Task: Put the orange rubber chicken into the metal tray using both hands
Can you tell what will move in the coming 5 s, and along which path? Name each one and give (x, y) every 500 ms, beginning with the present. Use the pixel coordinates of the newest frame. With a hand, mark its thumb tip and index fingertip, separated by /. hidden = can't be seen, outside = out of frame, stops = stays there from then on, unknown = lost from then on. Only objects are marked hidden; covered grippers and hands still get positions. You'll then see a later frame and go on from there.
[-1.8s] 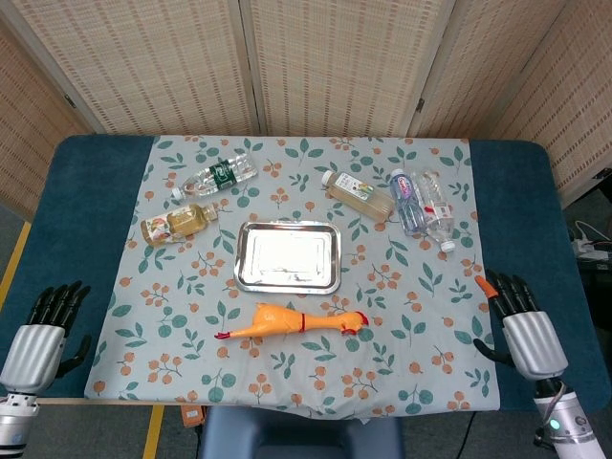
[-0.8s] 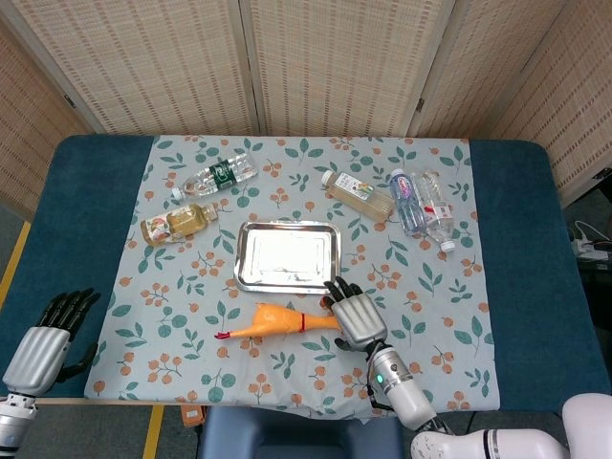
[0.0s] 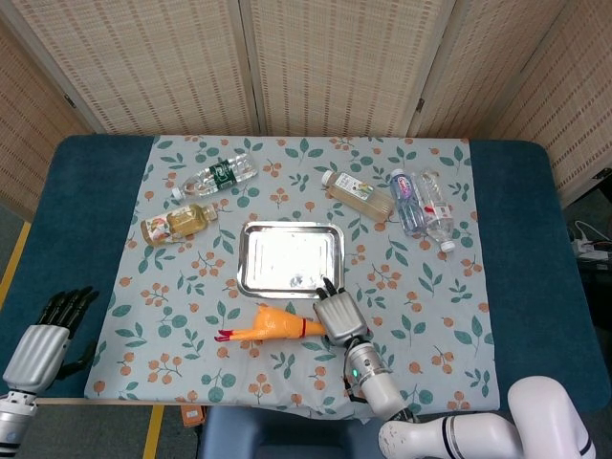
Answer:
orange rubber chicken: (290, 326) (288, 325) (285, 309) (274, 301) (259, 299) (252, 295) (253, 296) (259, 300) (262, 296) (260, 294) (257, 292)
metal tray: (291, 260) (303, 273) stops
left robot hand: (96, 341)/(98, 292) (98, 342)/(100, 294) (134, 350)/(139, 298) (189, 341)/(195, 286) (220, 319)/(225, 264) (223, 308)/(229, 266) (224, 311)/(232, 272) (232, 319)/(238, 269) (238, 321)/(242, 265) (236, 313)/(237, 257) (229, 305)/(230, 255)
right robot hand: (327, 339)/(318, 297) (323, 327)/(315, 298) (319, 316)/(318, 299) (309, 311)/(311, 295) (295, 310)/(298, 294) (288, 306)/(292, 290) (288, 307)/(291, 291) (291, 308)/(296, 295) (292, 309)/(299, 298) (288, 308)/(297, 299) (283, 308)/(296, 300)

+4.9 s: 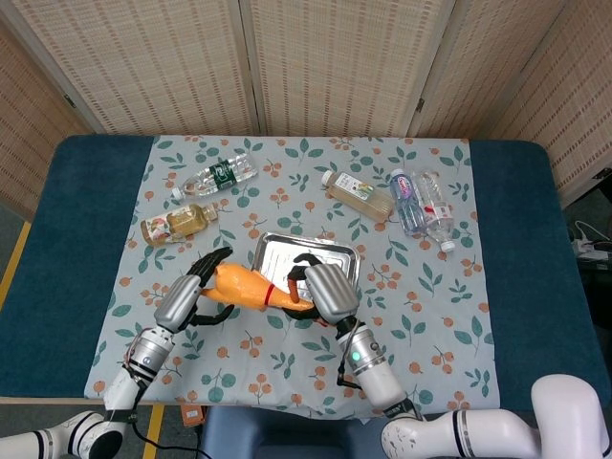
orange rubber chicken: (257, 292) (260, 294) (267, 295) (284, 281) (302, 269) (306, 275) (309, 275) (317, 268) (324, 265) (324, 270) (323, 272)
left robot hand: (232, 305)/(231, 251) (225, 308)/(229, 268) (230, 314)/(234, 267) (222, 307)/(225, 250) (199, 302)/(201, 245) (195, 305)/(196, 249) (196, 305)/(197, 249) (197, 304)/(198, 249) (199, 303)/(199, 249) (194, 308)/(197, 252) (130, 334)/(136, 279)
right robot hand: (283, 308)/(295, 300) (283, 308)/(300, 302) (288, 308)/(307, 305) (302, 296)/(321, 297) (318, 286)/(336, 289) (322, 292)/(336, 290) (327, 289)/(337, 278) (337, 278)/(341, 258) (338, 279)/(333, 233) (344, 277)/(339, 220) (411, 314)/(405, 254)

